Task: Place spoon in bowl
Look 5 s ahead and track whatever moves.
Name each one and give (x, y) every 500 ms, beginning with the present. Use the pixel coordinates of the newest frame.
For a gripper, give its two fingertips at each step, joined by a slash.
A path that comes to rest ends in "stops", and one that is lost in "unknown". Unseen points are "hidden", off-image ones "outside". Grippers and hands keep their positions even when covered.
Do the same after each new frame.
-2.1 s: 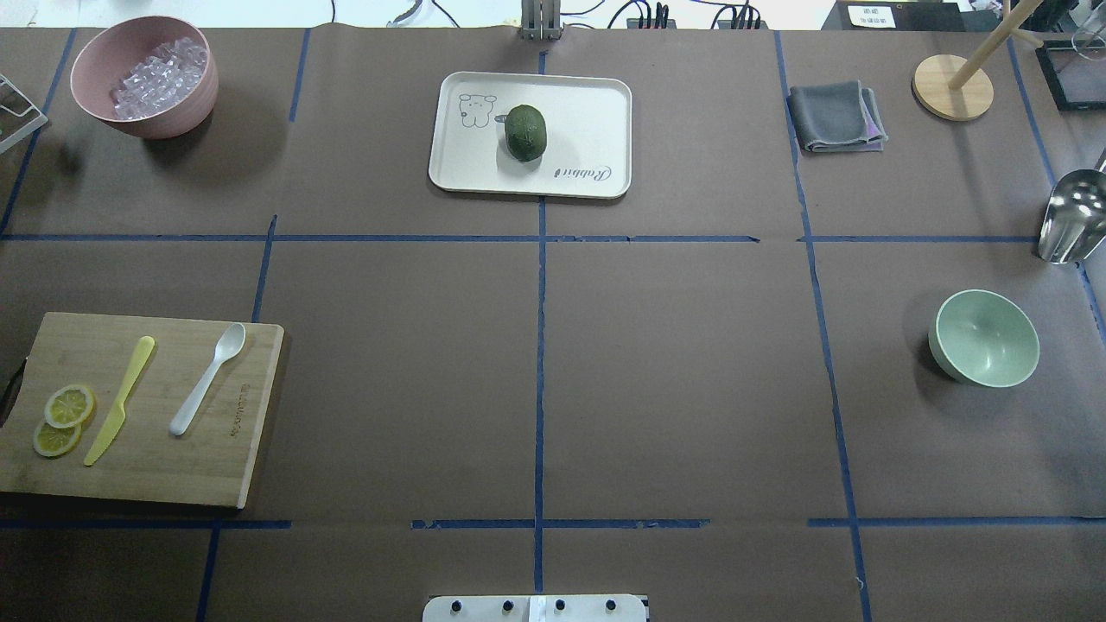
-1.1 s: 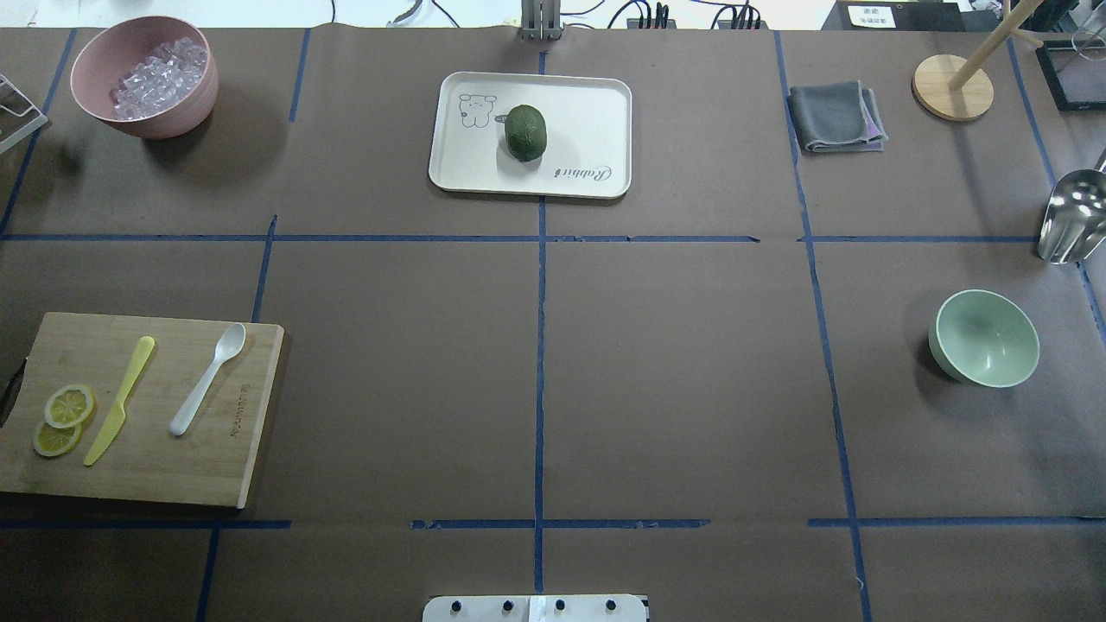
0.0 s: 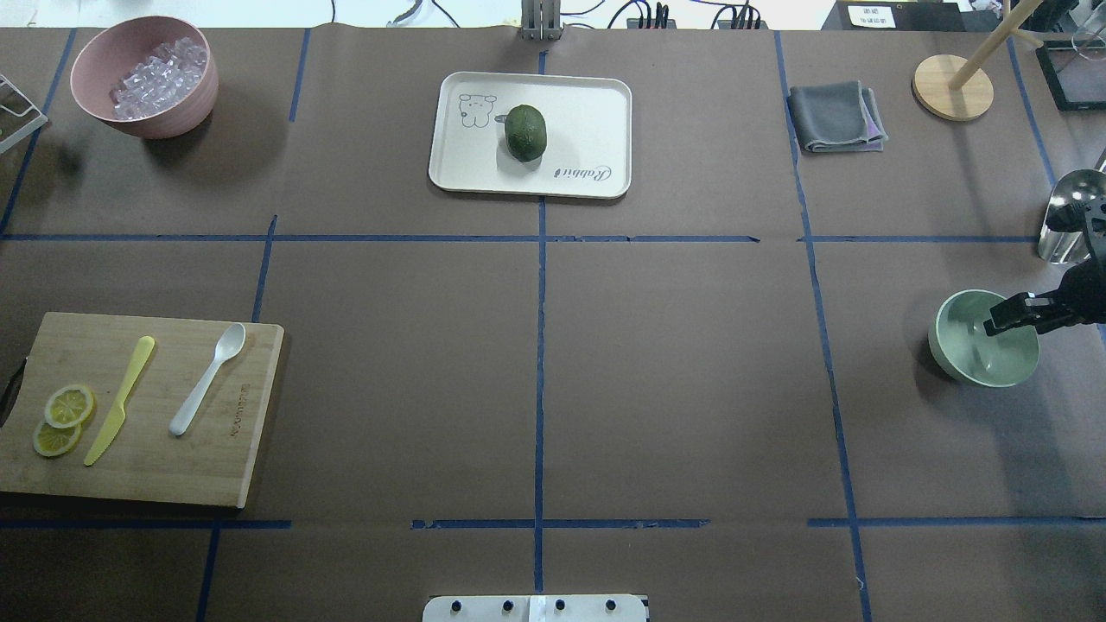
light green bowl: (985, 339) (953, 333) (833, 298) (603, 307) (560, 313) (547, 319) (544, 323) stops
robot's left gripper: outside outside outside outside outside outside outside (0, 262)/(52, 283) (129, 314)/(178, 342) (170, 333)/(216, 363) (187, 355)/(225, 382)
robot's right gripper: (988, 330)/(1039, 328) (983, 329)/(995, 329) (860, 313)/(863, 313) (638, 331)/(641, 333) (596, 338)/(598, 340) (586, 338)/(588, 339) (568, 336)/(597, 348) (636, 278)/(695, 312) (747, 253)/(808, 282) (795, 261)/(856, 283) (800, 260)/(861, 281)

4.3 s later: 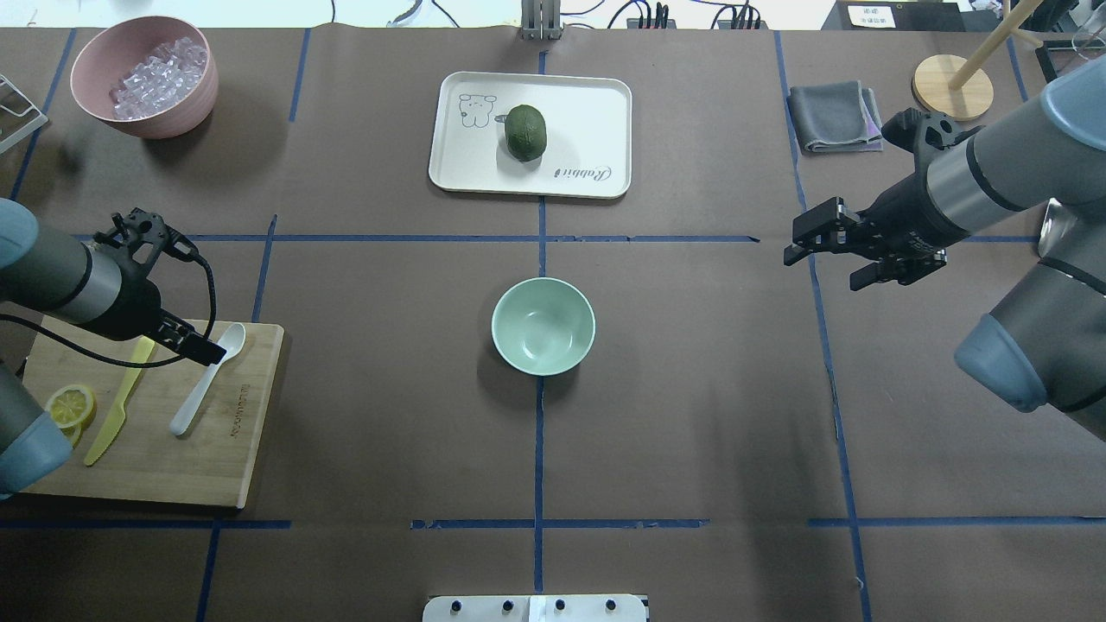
white plastic spoon: (209, 377) (209, 377) (231, 368) (255, 358) (291, 349) (457, 346) (527, 346) (537, 354) stops
robot's left gripper: (164, 328)/(212, 359) (183, 349)/(224, 377) (192, 363)/(221, 383) (203, 372)/(210, 377) (285, 347)/(294, 351) (457, 342)/(467, 345) (532, 327)/(542, 329) (535, 333)/(545, 335) (512, 319)/(555, 328) (332, 261)/(393, 277) (62, 198)/(122, 222)
robot's right gripper: (787, 260)/(848, 283) (799, 261)/(860, 282) (802, 258)/(863, 279) (804, 257)/(865, 278) (811, 259)/(872, 281) (838, 256)/(899, 279) (859, 251)/(921, 274) (860, 251)/(922, 274) (862, 250)/(925, 274) (971, 247)/(1037, 261) outside

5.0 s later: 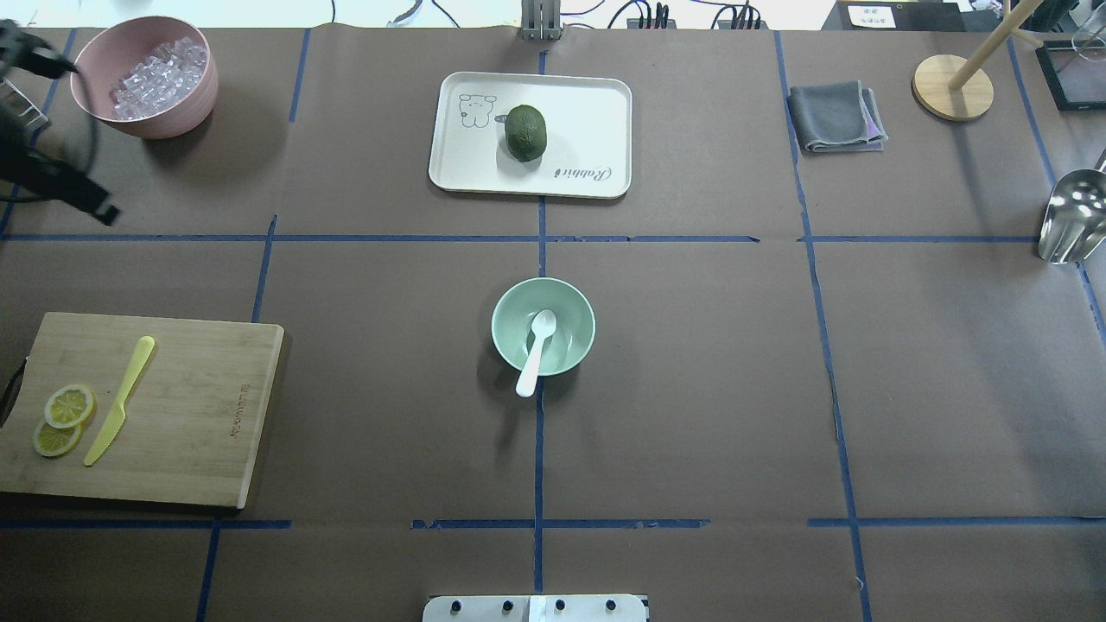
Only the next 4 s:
robot's left gripper: (35, 194)/(95, 218) outside outside outside outside outside outside outside outside

